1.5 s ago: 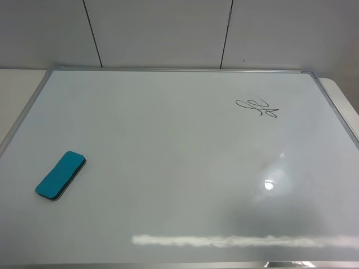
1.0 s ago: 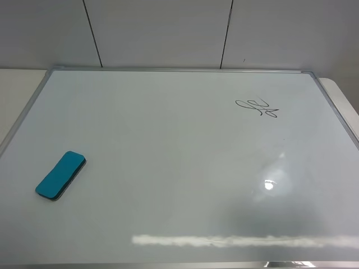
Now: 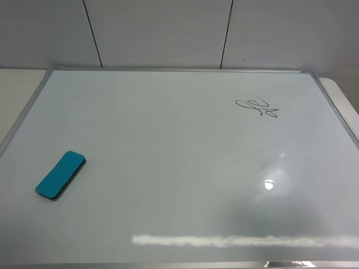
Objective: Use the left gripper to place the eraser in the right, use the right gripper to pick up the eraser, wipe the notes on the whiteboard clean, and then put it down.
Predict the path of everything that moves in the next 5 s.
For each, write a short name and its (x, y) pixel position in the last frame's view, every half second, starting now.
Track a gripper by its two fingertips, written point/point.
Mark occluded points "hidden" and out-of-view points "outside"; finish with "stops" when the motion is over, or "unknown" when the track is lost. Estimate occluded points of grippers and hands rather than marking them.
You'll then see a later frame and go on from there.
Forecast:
teal whiteboard eraser: (61, 176) (61, 176) (61, 176) (61, 176) (90, 166) (121, 156) (190, 153) (227, 156) (240, 163) (246, 171) (251, 177)
left gripper: outside outside outside (63, 168)/(49, 157) (94, 163)/(82, 153) (127, 157)/(116, 148) (200, 156)/(188, 146) (241, 158)/(228, 147) (254, 168)/(243, 154) (257, 181)/(250, 162) (263, 183)/(259, 162)

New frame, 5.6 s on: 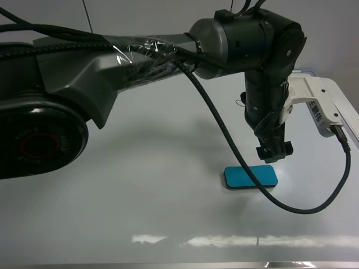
left gripper: (272, 162)/(267, 145) (267, 146)/(262, 131) outside outside outside outside outside outside outside outside outside

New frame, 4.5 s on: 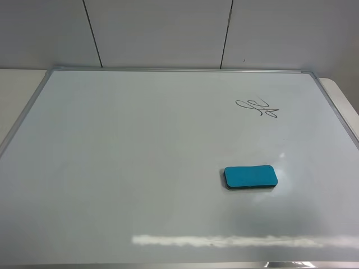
right gripper: outside outside outside (322, 168)/(330, 130) (276, 174)/(264, 127) (261, 184)/(245, 140) (254, 191)/(237, 147) (249, 191)/(232, 148) (250, 197)/(234, 153) (249, 198)/(236, 159) (246, 189)/(238, 166)

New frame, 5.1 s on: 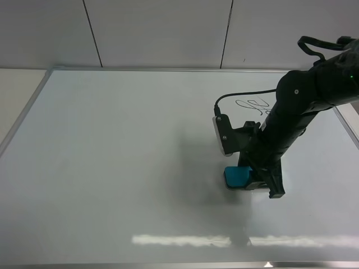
teal whiteboard eraser: (251, 177) (250, 135) (248, 111) (244, 111) (255, 109) (273, 105) (268, 105) (272, 101) (275, 98) (257, 100) (236, 97)
right gripper: (246, 188)/(238, 166) (241, 140)/(250, 127) (236, 111)/(255, 104) (233, 111)/(251, 106) (245, 109)/(264, 106) (262, 105)/(281, 103) (258, 105)/(277, 102) (262, 101)/(280, 99) (265, 98)/(283, 96) (248, 100)/(265, 97) (226, 98)/(243, 93)

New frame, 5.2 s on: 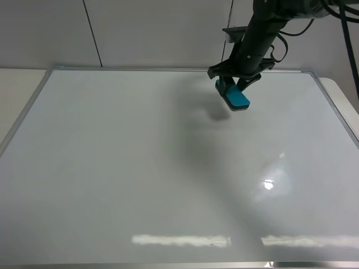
teal whiteboard eraser: (232, 94) (293, 111) (316, 137) (317, 147) (315, 150) (315, 152) stops
right gripper: (222, 95)/(240, 90) (281, 110)/(300, 106) (303, 136)/(324, 131) (304, 147)/(324, 143) (299, 149)/(326, 144) (295, 149)/(330, 143) (291, 149)/(332, 141) outside outside outside outside

